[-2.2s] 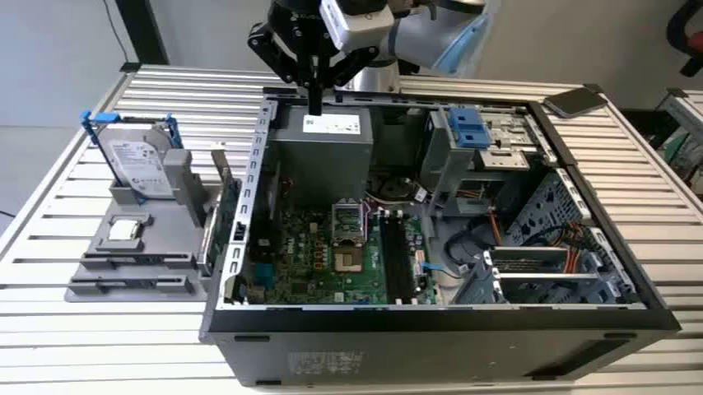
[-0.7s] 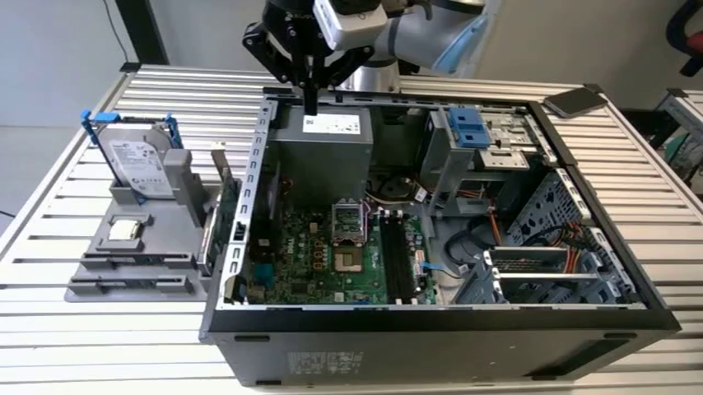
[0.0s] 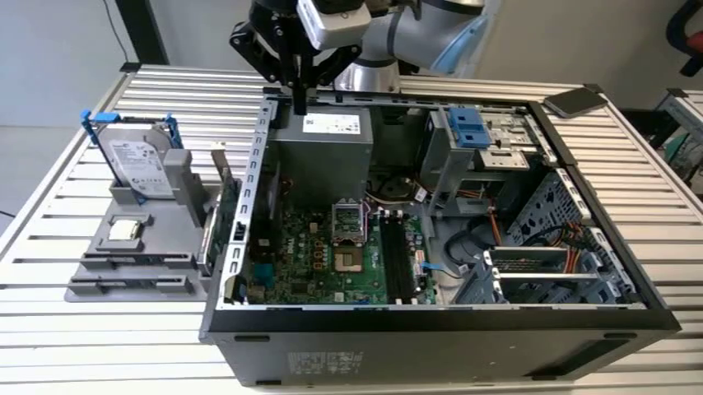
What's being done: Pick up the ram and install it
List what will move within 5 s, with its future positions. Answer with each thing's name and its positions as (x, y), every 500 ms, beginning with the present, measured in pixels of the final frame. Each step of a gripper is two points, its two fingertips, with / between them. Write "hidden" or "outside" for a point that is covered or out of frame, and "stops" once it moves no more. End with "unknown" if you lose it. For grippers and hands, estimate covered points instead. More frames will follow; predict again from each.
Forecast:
gripper: (299, 110)/(299, 110) (290, 110)/(290, 110) (282, 109)/(282, 109) (273, 109)/(273, 109) (264, 109)/(264, 109) (256, 109)/(256, 109) (249, 108)/(249, 108) (241, 108)/(241, 108) (233, 108)/(233, 108) (223, 107)/(223, 107) (214, 107)/(214, 107)

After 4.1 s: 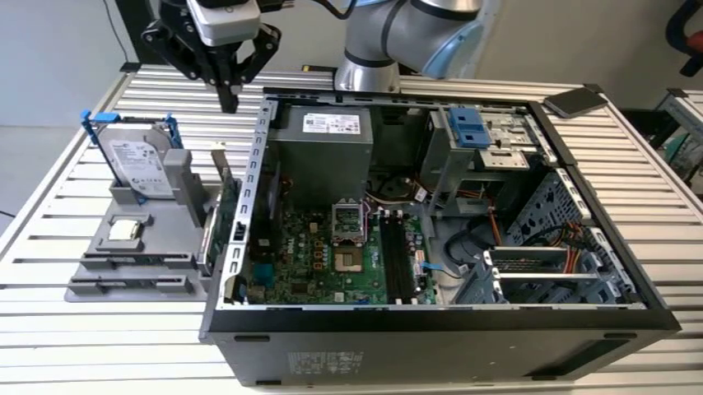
gripper: (231, 108)/(231, 108) (221, 107)/(221, 107) (212, 107)/(212, 107) (202, 107)/(202, 107) (193, 106)/(193, 106) (184, 106)/(184, 106) (175, 106)/(175, 106) (166, 105)/(166, 105) (159, 105)/(159, 105) (152, 105)/(152, 105) (144, 105)/(144, 105)

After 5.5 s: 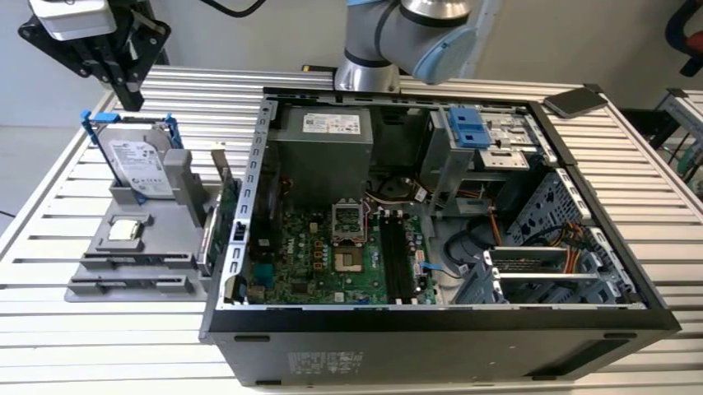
gripper: (135, 105)/(135, 105) (125, 105)/(125, 105) (117, 104)/(117, 104) (109, 104)/(109, 104) (104, 104)/(104, 104) (101, 104)/(101, 104) (100, 105)/(100, 105) (97, 110)/(97, 110) (93, 116)/(93, 116) (89, 123)/(89, 123) (84, 130)/(84, 130)

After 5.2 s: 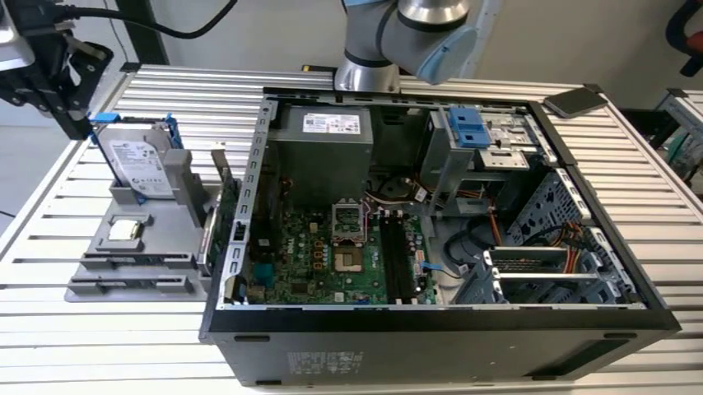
gripper: (82, 133)/(82, 133) (75, 144)/(75, 144) (70, 152)/(70, 152) (65, 160)/(65, 160) (62, 165)/(62, 165) stops

